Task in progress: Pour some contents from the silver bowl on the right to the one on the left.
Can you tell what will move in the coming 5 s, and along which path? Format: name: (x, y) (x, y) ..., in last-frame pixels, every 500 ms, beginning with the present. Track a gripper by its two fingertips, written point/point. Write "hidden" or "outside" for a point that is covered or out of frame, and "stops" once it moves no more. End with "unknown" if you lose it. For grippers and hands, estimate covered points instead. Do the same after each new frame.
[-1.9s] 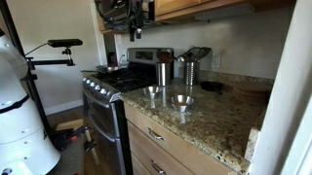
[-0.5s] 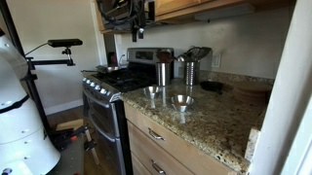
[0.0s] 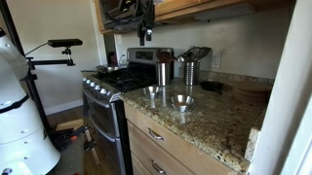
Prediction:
gripper: (149, 41)/(143, 45) (153, 48)/(148, 53) (155, 59)/(151, 63) (155, 61)/(152, 65) (158, 74)/(153, 75) (161, 89)/(157, 86) (166, 96)/(161, 91) (173, 101)/(168, 95) (180, 103)/(174, 97) (187, 107)/(180, 100) (195, 107)/(185, 100)

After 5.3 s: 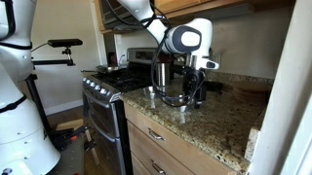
silver bowl: (182, 103) (182, 103) (183, 103) (184, 102) (183, 100) (179, 97) (175, 94) (171, 93) (167, 88) (162, 85) (157, 82)
gripper: (197, 109)/(187, 102) (199, 113)/(188, 106) (195, 114)/(190, 110) (195, 108)/(194, 108) (192, 105)/(191, 105) (186, 101)/(185, 100) (184, 97)/(183, 97) (181, 95)/(180, 95) (178, 89)/(177, 89) (173, 83)/(172, 83) (170, 81)/(169, 81)

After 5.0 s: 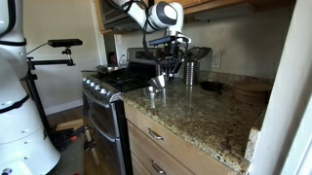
silver bowl: (157, 82) (156, 82) (155, 81) (153, 78) (151, 77) (149, 78) (150, 79) (152, 80) (153, 80) stops
gripper: (170, 81)/(169, 81) (169, 81)/(168, 81) (168, 80)/(167, 80) (166, 76)/(165, 76) (163, 74)/(162, 74) (161, 75)/(160, 75) (161, 77)/(160, 78) (163, 76)/(162, 77) (165, 76)/(164, 76) stops

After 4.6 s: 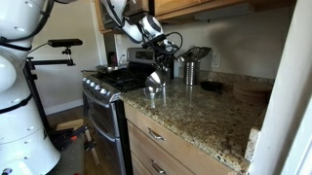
silver bowl: (155, 80) (156, 80) (157, 79) (158, 78) (159, 79) (161, 78) (161, 79) (158, 77) (156, 76) (154, 76) (154, 77)
gripper: (166, 75)/(165, 76) (167, 74)/(166, 75) (167, 73)/(166, 74) (168, 73)/(167, 74) (169, 73)/(168, 73) (170, 72)/(169, 73) (171, 72)/(170, 73) (168, 69)/(167, 70) (165, 68)/(164, 68) (163, 69)/(162, 70) (161, 74)/(160, 75)

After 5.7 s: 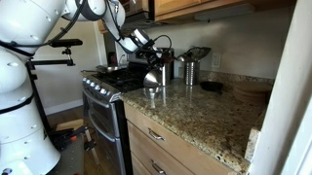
silver bowl: (153, 79) (153, 79) (153, 79) (154, 79) (155, 79) (155, 78) (156, 77) (157, 76) (157, 76) (158, 74) (159, 73)
gripper: (161, 74)/(160, 74) (161, 72)/(161, 73) (161, 72)/(160, 73) (162, 71)/(162, 72) (162, 70)/(161, 71) (162, 71)/(161, 72) (163, 68)/(163, 69) (164, 67)/(163, 68) (164, 67)/(163, 68) (163, 68)/(163, 69) (166, 66)/(165, 67)

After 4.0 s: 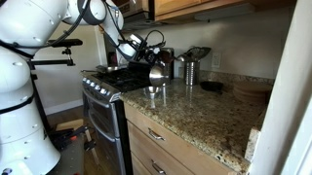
silver bowl: (157, 76) (158, 74) (159, 73) (158, 71) (154, 68) (150, 65) (146, 66) (143, 67) (144, 72) (145, 78) (146, 83)
gripper: (164, 67)/(163, 68) (163, 68)/(163, 69) (166, 66)/(165, 67) (167, 61)/(166, 62) (161, 61)/(160, 62) (156, 58)/(155, 59) (150, 59)/(150, 60) (146, 60)/(146, 61) (142, 65)/(142, 66) (143, 74)/(143, 74) (142, 80)/(143, 80)

